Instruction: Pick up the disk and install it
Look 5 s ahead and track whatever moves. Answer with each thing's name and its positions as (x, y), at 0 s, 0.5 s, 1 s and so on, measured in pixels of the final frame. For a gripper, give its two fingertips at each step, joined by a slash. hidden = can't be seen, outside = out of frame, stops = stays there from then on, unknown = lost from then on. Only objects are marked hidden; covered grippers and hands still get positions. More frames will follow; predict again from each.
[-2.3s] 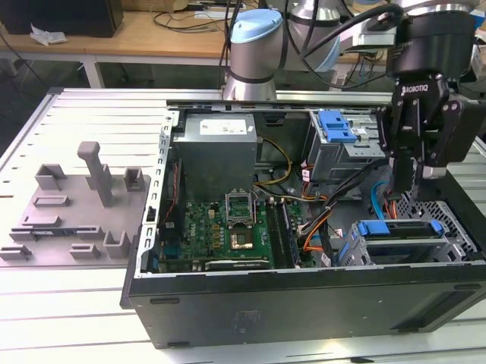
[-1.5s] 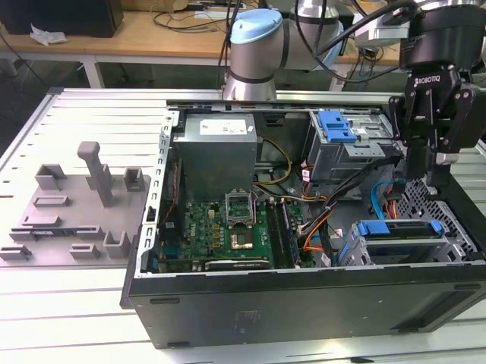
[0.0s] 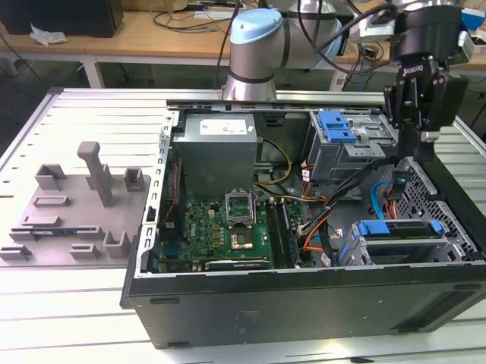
gripper: (401, 156)/(417, 160) (410, 159)/(426, 163) (403, 163)/(417, 167) (404, 164)/(417, 166) (399, 163)/(413, 164) (397, 167)/(409, 168) (396, 169)/(409, 170) (398, 171)/(405, 172) stops

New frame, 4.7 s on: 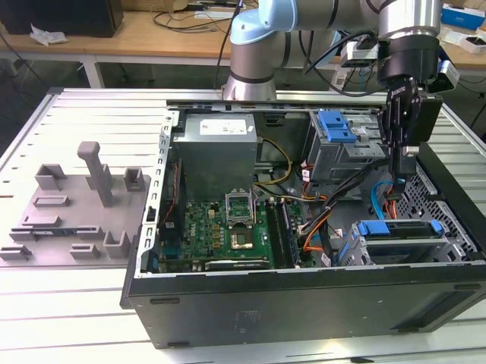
black SATA power connector: (402, 174) (402, 175) (402, 175) (402, 176) (402, 176) (402, 176) (402, 177) (402, 178) (404, 180) (406, 182) (407, 185)
gripper: (397, 173)/(405, 173) (398, 173)/(403, 174) (398, 173)/(403, 174) (399, 174)/(403, 174) (399, 174)/(403, 175) (398, 175)/(402, 176) (398, 175)/(402, 176) (399, 176)/(402, 176) (400, 179)/(403, 179) (401, 182)/(403, 183) (406, 183)/(408, 184)

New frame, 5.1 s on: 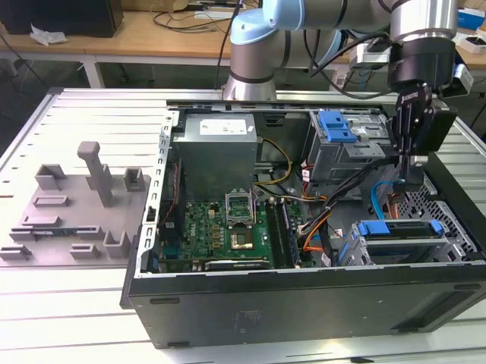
black SATA power connector: (408, 185) (410, 189) (411, 193) (413, 198) (415, 202) (415, 199) (414, 195) (413, 191) (414, 190) (418, 196) (421, 201)
gripper: (408, 183)/(410, 183) (414, 187)/(417, 187) (415, 193)/(418, 194) (416, 198)/(419, 199) (415, 199)/(417, 201) (413, 197)/(416, 199) (413, 192)/(416, 194) (411, 185)/(413, 187) (411, 182)/(413, 185) (413, 184)/(415, 187) (420, 197)/(422, 200)

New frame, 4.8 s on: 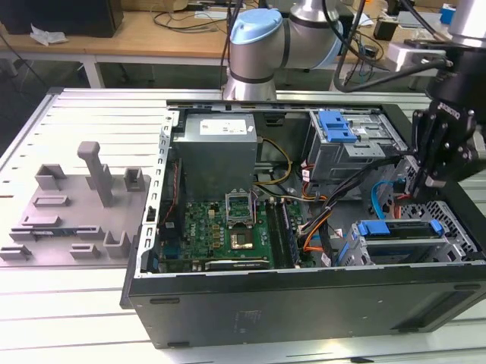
black SATA power connector: (420, 199) (423, 204) (423, 205) (423, 204) (422, 206) (421, 206) (422, 207) (424, 208) stops
gripper: (417, 192)/(419, 195) (422, 198)/(424, 202) (423, 201)/(426, 204) (420, 198)/(422, 201) (420, 199)/(422, 203) (420, 199)/(422, 203) (420, 199)/(422, 203) (420, 200)/(422, 203) (423, 204)/(425, 207) stops

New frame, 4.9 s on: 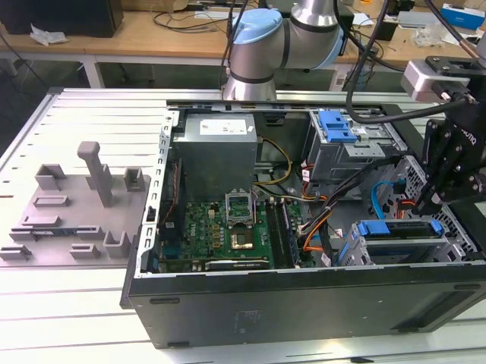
black SATA power connector: (424, 211) (424, 211) (424, 211) (424, 212) (424, 213) (424, 214) (423, 215) (422, 217) (421, 218) stops
gripper: (423, 205)/(425, 208) (423, 205)/(426, 208) (423, 205)/(425, 209) (424, 207)/(426, 211) (424, 208)/(426, 212) (423, 209)/(425, 212) (422, 209)/(424, 213) (421, 210)/(423, 214) (419, 212)/(421, 216) stops

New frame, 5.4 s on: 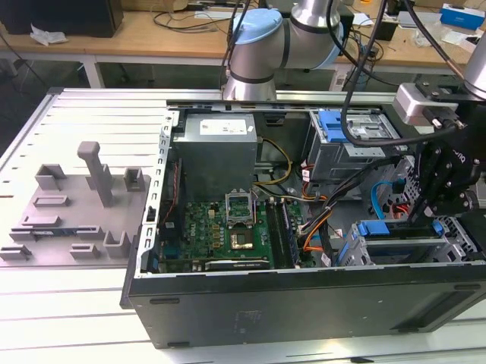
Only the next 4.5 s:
gripper: (416, 216)/(418, 220) (415, 217)/(417, 221) (413, 215)/(418, 225) (425, 178)/(447, 215) (425, 178)/(447, 214) (425, 178)/(447, 214) (425, 178)/(447, 214) (422, 174)/(444, 208) (419, 173)/(444, 203) (417, 175)/(438, 193)

